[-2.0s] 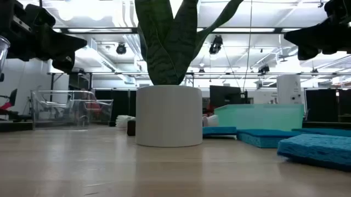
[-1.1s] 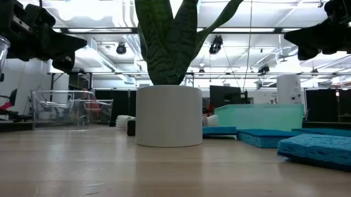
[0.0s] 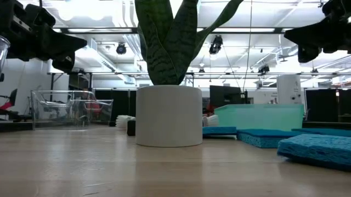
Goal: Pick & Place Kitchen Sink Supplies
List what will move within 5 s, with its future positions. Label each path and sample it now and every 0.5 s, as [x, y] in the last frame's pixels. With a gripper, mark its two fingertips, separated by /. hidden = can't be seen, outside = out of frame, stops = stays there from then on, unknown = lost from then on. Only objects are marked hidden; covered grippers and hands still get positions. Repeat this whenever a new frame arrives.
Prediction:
robot's right gripper: [284, 33]/[284, 33] [284, 12]/[284, 13] [278, 0]/[271, 19] outside/[276, 14] outside outside outside outside outside outside outside

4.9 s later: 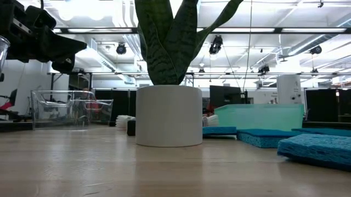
clear soap dispenser with black pump: hidden hidden [301, 54] [262, 65] [244, 86] [238, 95] [235, 100] stops
robot's right gripper: outside outside outside/[323, 2] [272, 27]/[275, 28] [253, 51]/[254, 52] [241, 65]/[242, 65] [242, 71]/[243, 71] [240, 70]/[241, 70] [233, 67]/[237, 68] [229, 61]/[234, 63] [230, 41]/[234, 44]

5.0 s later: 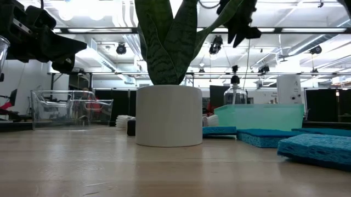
robot's right gripper: [230, 41]/[234, 44] outside outside outside outside stops

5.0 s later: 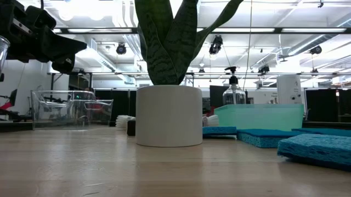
clear soap dispenser with black pump: hidden hidden hidden [319, 35] [266, 43] [250, 61] [250, 76] [259, 91] [260, 96] [258, 99] [258, 99]
robot's right gripper: outside outside outside outside outside [262, 20]/[263, 21] [257, 37]/[258, 38] [262, 54]/[263, 54] [261, 64]/[262, 64] [261, 66]/[263, 66] [266, 64]/[273, 66]

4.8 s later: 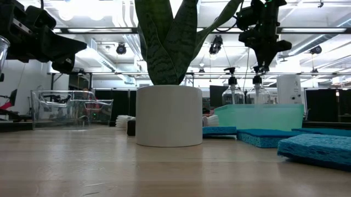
robot's right gripper: [261, 65]/[266, 67] [269, 57]/[277, 60] [273, 29]/[281, 36] outside outside outside outside outside outside outside outside

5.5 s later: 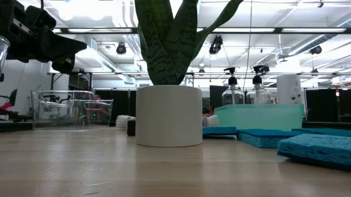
clear soap dispenser with black pump: hidden hidden [347, 68] [289, 54] [259, 61] [259, 84] [265, 93] [273, 96] [271, 98] stops
robot's right gripper: outside outside outside [306, 10]/[309, 13] [270, 29]/[274, 31] [262, 53]/[266, 54] [269, 58]/[273, 59] [272, 63]/[275, 63] [266, 67]/[271, 67] [264, 60]/[271, 62] [274, 33]/[282, 40]

